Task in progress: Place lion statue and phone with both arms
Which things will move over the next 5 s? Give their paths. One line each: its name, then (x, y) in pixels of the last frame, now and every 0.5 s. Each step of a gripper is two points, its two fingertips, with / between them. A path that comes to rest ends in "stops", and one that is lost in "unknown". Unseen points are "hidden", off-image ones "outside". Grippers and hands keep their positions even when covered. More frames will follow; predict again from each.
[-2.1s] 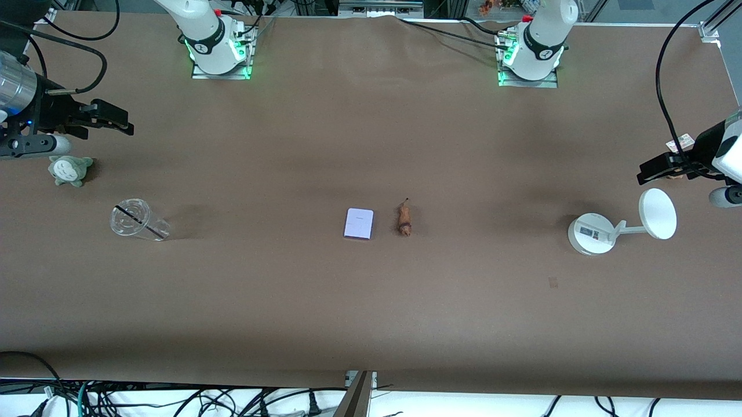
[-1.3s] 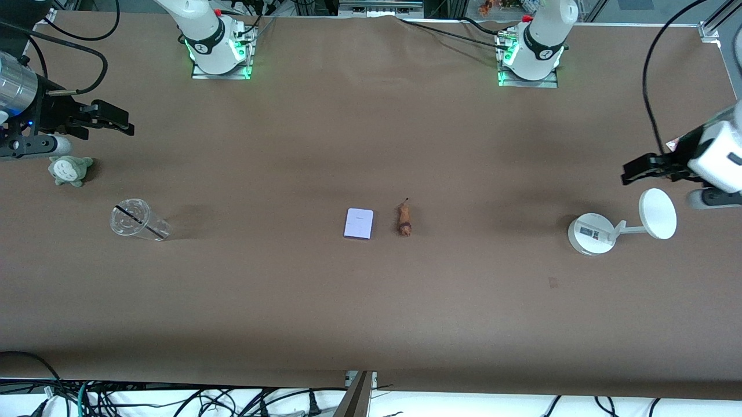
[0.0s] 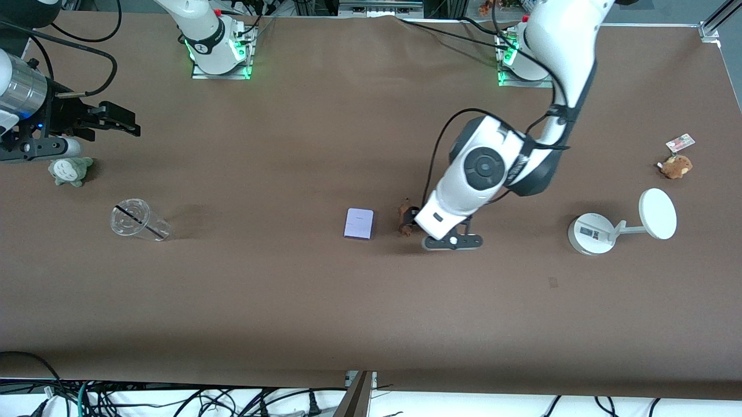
brown lion statue: (405, 219) hidden hidden hidden hidden hidden hidden (551, 230) stops
robot's left gripper: (413, 224)/(447, 224) (393, 223)/(424, 223) (390, 221)/(420, 222) (400, 223)/(413, 224) (442, 238)/(454, 238) (508, 251)/(521, 251) (524, 244)/(536, 244) (544, 235)/(556, 236) (543, 233)/(555, 234) (540, 232)/(555, 233) (540, 232)/(573, 231)
robot's right gripper: (96, 137)/(137, 132) (97, 137)/(138, 133) (99, 138)/(141, 133) (99, 138)/(140, 133) (100, 138)/(142, 133) (146, 140)/(188, 139) (234, 160)/(273, 162) (279, 190)/(315, 194) (312, 209)/(345, 213) (330, 219)/(361, 223) (342, 221)/(372, 224)

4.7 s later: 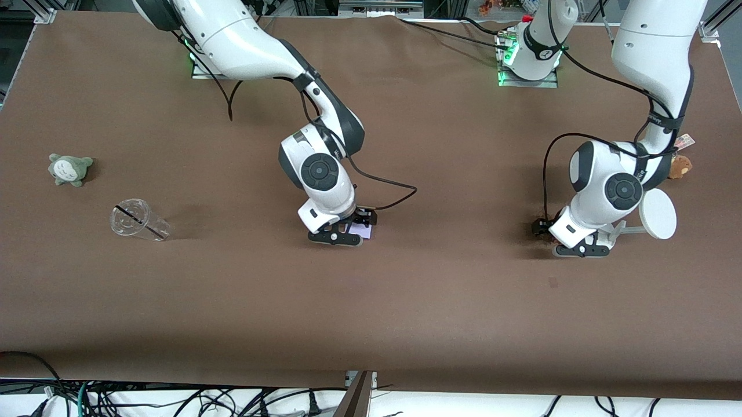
lavender folded phone: (359, 224) (359, 224) (359, 224) (358, 224) (325, 200) (239, 182) (183, 190) (181, 211) (189, 217) (196, 221) (201, 224)
robot's left gripper: (537, 234)/(563, 235) (554, 223)/(590, 221) (612, 185)/(656, 180) (626, 160)/(671, 155) (630, 165)/(674, 159) stops
robot's right gripper: (335, 221)/(366, 224) (344, 222)/(374, 225) (343, 225)/(372, 228) (345, 226)/(370, 229) (315, 202)/(346, 204) (217, 173)/(254, 172) (152, 199)/(186, 192) (167, 219)/(197, 214) (175, 225)/(203, 219) (184, 228)/(210, 223) (191, 230)/(216, 226)

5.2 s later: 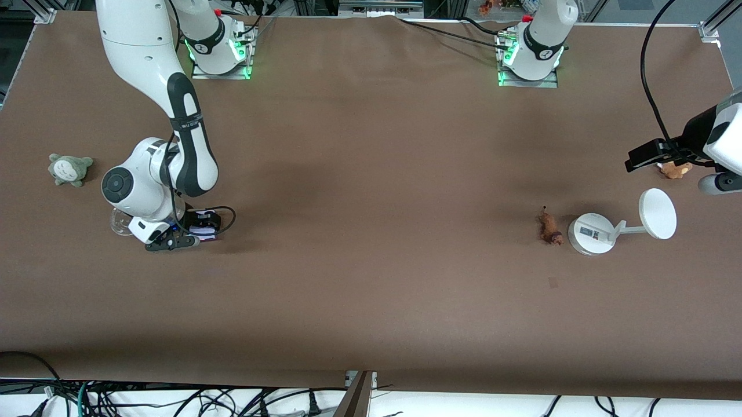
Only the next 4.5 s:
robot's right gripper: (191, 230)/(215, 227) (188, 231)/(216, 227) (187, 228)/(215, 224) (149, 196)/(183, 191) (89, 154)/(132, 148) (90, 154)/(132, 148) (91, 153)/(135, 147) (80, 140)/(125, 136) (87, 126)/(128, 122) (92, 124)/(134, 120)

